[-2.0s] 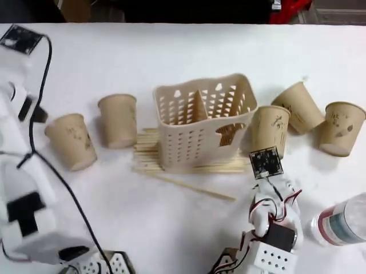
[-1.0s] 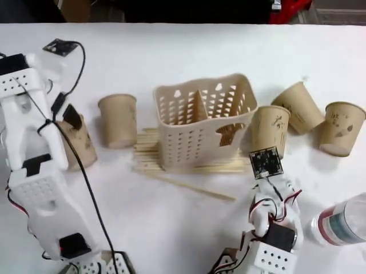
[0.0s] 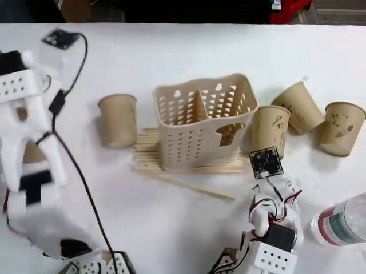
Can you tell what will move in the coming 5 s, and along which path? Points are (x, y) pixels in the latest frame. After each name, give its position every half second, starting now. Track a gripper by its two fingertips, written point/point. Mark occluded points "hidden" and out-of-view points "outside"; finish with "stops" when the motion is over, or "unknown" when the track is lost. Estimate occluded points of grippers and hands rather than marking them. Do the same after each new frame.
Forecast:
brown paper cup: (31, 133) (94, 112) (156, 90) (200, 87) (233, 95) (228, 102) stops
left gripper: (30, 122)/(25, 124) (107, 93)/(100, 93) (183, 64)/(175, 62) (234, 61)/(222, 55) (266, 77)/(252, 64) (181, 52)/(169, 44) (104, 98)/(93, 93) (99, 126)/(90, 124) (110, 145)/(98, 143) (118, 152)/(106, 149) (118, 153)/(110, 151)

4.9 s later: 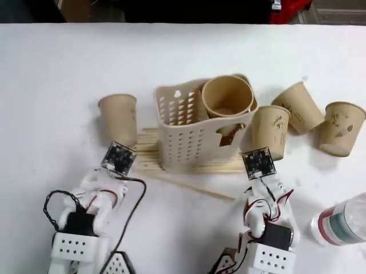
brown paper cup: (118, 120) (118, 120) (118, 120) (118, 120) (118, 120) (120, 130) (116, 129) (133, 99) (173, 63) (224, 58) (238, 80)
left gripper: (121, 154)/(114, 152) (103, 149)/(95, 146) (91, 141)/(81, 139) (103, 118)/(85, 122) (114, 96)/(89, 104) (113, 108)/(98, 113) (101, 114)/(95, 116) (112, 85)/(106, 87) (146, 49)/(139, 50) (199, 42)/(191, 41) (217, 63)/(210, 61)

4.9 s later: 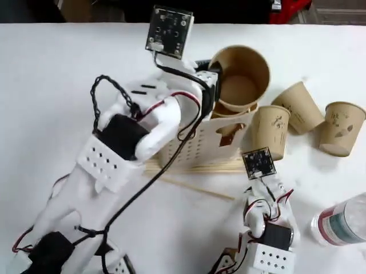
brown paper cup: (239, 79) (235, 83) (228, 92) (228, 94) stops
left gripper: (217, 62)/(210, 60) (214, 65)/(207, 64) (217, 62)/(200, 58) (154, 77)/(130, 74) (115, 98)/(89, 96) (114, 128)/(90, 126) (113, 144)/(91, 144) (115, 143)/(92, 143) (116, 142)/(93, 142) (116, 142)/(93, 142) (113, 133)/(87, 133)
right gripper: (258, 176)/(265, 174) (258, 176)/(265, 174) (258, 176)/(265, 174) (258, 176)/(265, 174) (258, 176)/(265, 174) (258, 176)/(265, 174) (258, 175)/(265, 173) (257, 173)/(266, 170) (263, 158)/(280, 154) (276, 127)/(301, 124) (275, 120)/(300, 118)

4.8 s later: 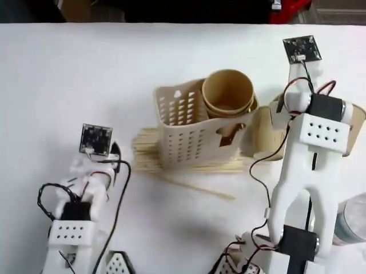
left gripper: (116, 142)/(93, 142) (109, 121)/(78, 119) (102, 100)/(62, 96) (86, 85)/(54, 83) (64, 76)/(51, 75) (90, 111)/(61, 111) (108, 136)/(72, 137) (113, 145)/(81, 146) (110, 149)/(86, 149) (102, 150)/(87, 149) (97, 151)/(88, 149)
right gripper: (278, 112)/(305, 110) (272, 133)/(292, 130) (266, 153)/(280, 151) (261, 165)/(271, 163) (257, 171)/(265, 169) (263, 170)/(271, 168) (272, 164)/(288, 159) (286, 137)/(310, 130) (292, 120)/(318, 113) (290, 119)/(316, 113) (290, 120)/(315, 116)

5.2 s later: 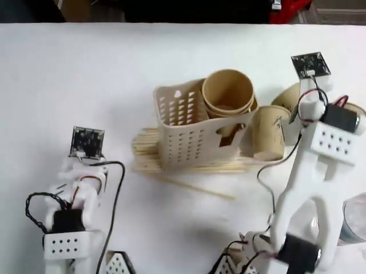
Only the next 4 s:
left gripper: (97, 151)/(88, 149) (97, 151)/(88, 149) (97, 151)/(88, 149) (75, 123)/(69, 122) (88, 111)/(69, 110) (102, 116)/(77, 115) (109, 129)/(85, 127) (101, 138)/(82, 136) (93, 146)/(80, 145)
right gripper: (290, 123)/(315, 118) (274, 158)/(293, 152) (271, 172)/(278, 170) (265, 177)/(272, 175) (262, 178)/(269, 176) (251, 179)/(258, 176) (237, 180)/(243, 177) stops

